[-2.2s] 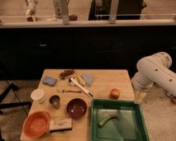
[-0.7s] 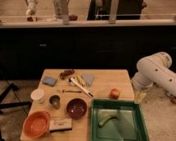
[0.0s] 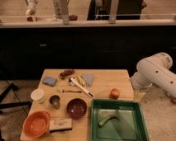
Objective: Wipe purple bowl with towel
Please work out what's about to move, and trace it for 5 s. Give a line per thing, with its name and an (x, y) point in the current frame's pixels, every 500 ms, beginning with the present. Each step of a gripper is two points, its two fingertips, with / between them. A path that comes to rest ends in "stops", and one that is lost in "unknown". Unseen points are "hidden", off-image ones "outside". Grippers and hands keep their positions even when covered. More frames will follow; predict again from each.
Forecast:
robot's right gripper: (136, 102)/(130, 82) (125, 94)/(116, 74) (119, 91)/(109, 73) (119, 91)/(109, 73) (110, 86)/(102, 68) (101, 83)/(94, 68) (98, 85)/(89, 71) (98, 85)/(90, 71) (98, 83)/(92, 68) (96, 82)/(89, 69) (92, 82)/(85, 70)

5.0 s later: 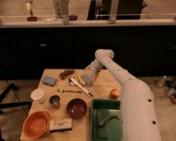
grey-blue towel: (88, 79) (87, 79) (87, 79) (86, 78) (84, 76) (84, 76) (86, 76) (89, 74) (88, 72) (86, 72) (84, 74)
robot's right gripper: (92, 82)/(85, 70) (91, 83)/(84, 71) (91, 84)/(84, 71) (89, 83)/(83, 72) (87, 80)/(85, 77) (85, 80)/(85, 79) (89, 76)/(88, 76) (90, 73)/(89, 73) (88, 72)/(88, 71) (87, 72)/(86, 72) (85, 76)/(84, 75)

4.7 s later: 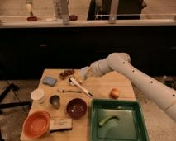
grey-blue towel: (84, 73) (83, 74) (82, 75) (77, 78) (68, 84) (67, 94) (67, 101) (69, 105) (71, 110) (72, 113) (75, 112)
robot's right gripper: (86, 75)/(85, 74) (85, 76)/(84, 75) (84, 76)/(83, 75) (81, 80)/(80, 80) (72, 87)/(71, 86) (69, 96)/(67, 96) (72, 104)/(71, 103) (72, 103)/(71, 103) (73, 110)/(72, 109) (74, 114)/(72, 114) (78, 114)/(77, 114)

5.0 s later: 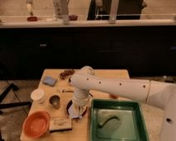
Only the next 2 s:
grey-blue towel: (75, 112) (75, 113) (77, 111) (77, 108) (74, 108)
robot's right gripper: (78, 114)/(77, 114) (78, 116)/(77, 116) (82, 113)/(80, 113) (80, 107)/(79, 107) (69, 107)/(68, 107)

